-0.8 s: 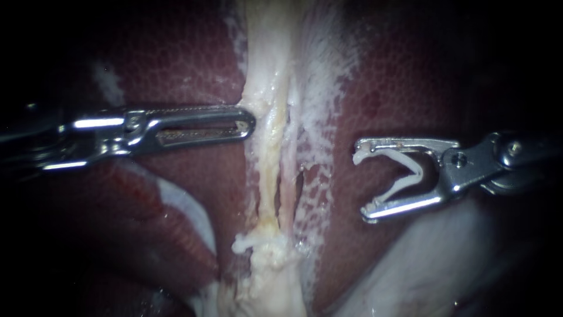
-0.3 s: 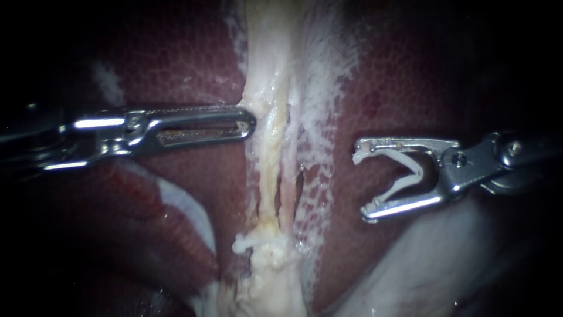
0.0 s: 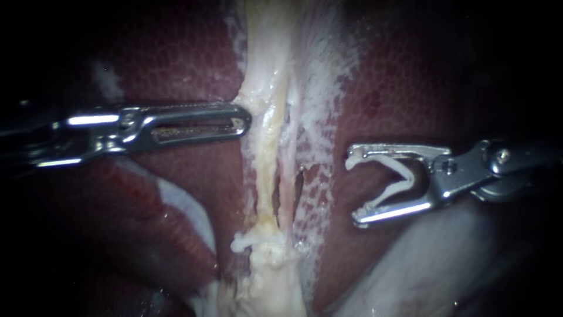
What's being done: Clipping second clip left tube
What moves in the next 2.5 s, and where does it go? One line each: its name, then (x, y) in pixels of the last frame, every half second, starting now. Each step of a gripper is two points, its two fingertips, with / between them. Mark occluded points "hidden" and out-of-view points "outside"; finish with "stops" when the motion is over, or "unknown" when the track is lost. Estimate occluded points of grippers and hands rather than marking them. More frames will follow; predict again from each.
white surgical clip: (384, 184) (345, 217) (317, 222) (289, 226) (270, 231) (254, 233)
yellowish tissue tube: (267, 166) (258, 165) (257, 166) (255, 167) (253, 169) (252, 170)
left gripper: (250, 116)/(248, 125) (237, 114)/(235, 122) (235, 116)/(233, 125) (233, 119)/(232, 128) stops
right gripper: (347, 151)/(355, 224) (311, 189)/(314, 255) (290, 194)/(288, 257) (268, 198)/(261, 258) (247, 205)/(241, 263) (225, 211)/(225, 267)

